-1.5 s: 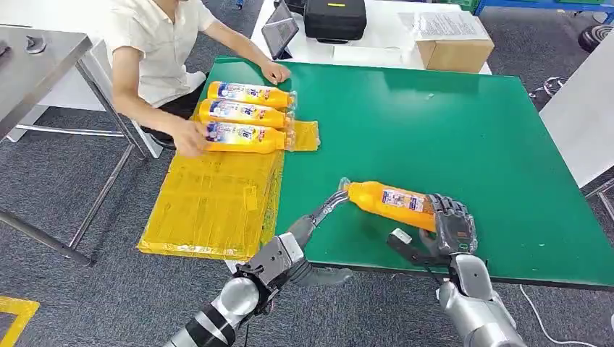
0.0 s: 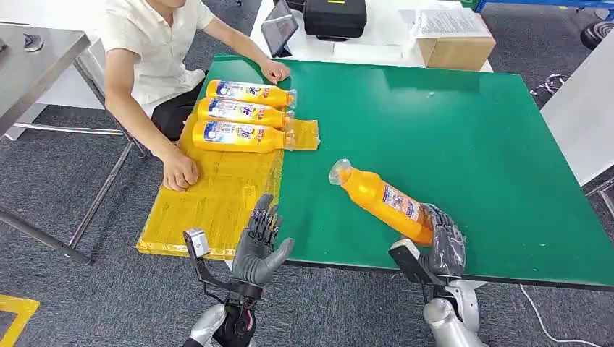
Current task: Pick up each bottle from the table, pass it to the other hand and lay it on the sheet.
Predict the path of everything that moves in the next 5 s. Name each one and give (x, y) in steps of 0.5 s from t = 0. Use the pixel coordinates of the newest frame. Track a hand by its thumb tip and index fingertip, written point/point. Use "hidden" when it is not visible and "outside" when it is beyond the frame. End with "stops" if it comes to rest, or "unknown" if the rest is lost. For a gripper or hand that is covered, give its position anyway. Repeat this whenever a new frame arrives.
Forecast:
orange bottle with clear cap: (388, 204) (346, 209) (304, 215) (280, 220) (268, 215) (257, 212) (249, 207) (225, 190) (238, 193) (245, 208) (252, 219)
left robot hand: (292, 241)/(269, 195) (290, 235)/(270, 189) (288, 230)/(272, 183) (287, 227)/(272, 179) (281, 221)/(267, 179) (278, 219)/(260, 179) (276, 212)/(254, 173) (253, 191)/(223, 158) (261, 205)/(238, 166) (272, 221)/(262, 184) (282, 233)/(282, 195)
right robot hand: (405, 240)/(423, 204) (370, 243)/(386, 200) (334, 246)/(350, 196) (316, 250)/(328, 196) (301, 248)/(312, 199) (293, 255)/(305, 197) (314, 252)/(351, 183) (411, 198)/(508, 164) (486, 208)/(605, 211) (468, 211)/(576, 200) (453, 213)/(553, 191)
human hand on the left: (198, 172)/(194, 183) (198, 171)/(194, 183) (198, 171)/(194, 183) (198, 171)/(194, 183) (183, 167)/(179, 182) (181, 160)/(167, 174) (186, 135)/(179, 146) stops
human hand on the right: (267, 77)/(275, 82) (267, 77)/(275, 82) (267, 77)/(275, 82) (267, 77)/(275, 82) (266, 76)/(275, 81) (261, 73)/(273, 77) (246, 71)/(261, 72) (212, 62)/(228, 63) (210, 61)/(227, 61) stops

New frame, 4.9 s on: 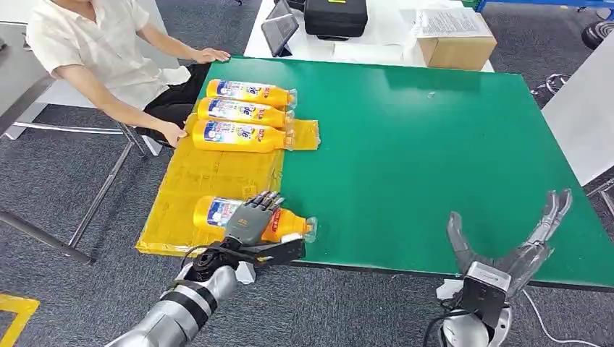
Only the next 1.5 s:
left robot hand: (280, 233)/(282, 198) (291, 234)/(280, 181) (302, 235)/(278, 165) (308, 236)/(276, 154)
right robot hand: (454, 213)/(554, 191) (452, 214)/(550, 194) (450, 216)/(545, 197) (449, 217)/(543, 198)
human hand on the left: (186, 134)/(178, 148) (180, 119)/(176, 130) (174, 104)/(175, 113) (170, 95)/(175, 103)
human hand on the right: (207, 61)/(225, 60) (208, 56)/(224, 57) (208, 50)/(222, 53) (208, 47)/(221, 51)

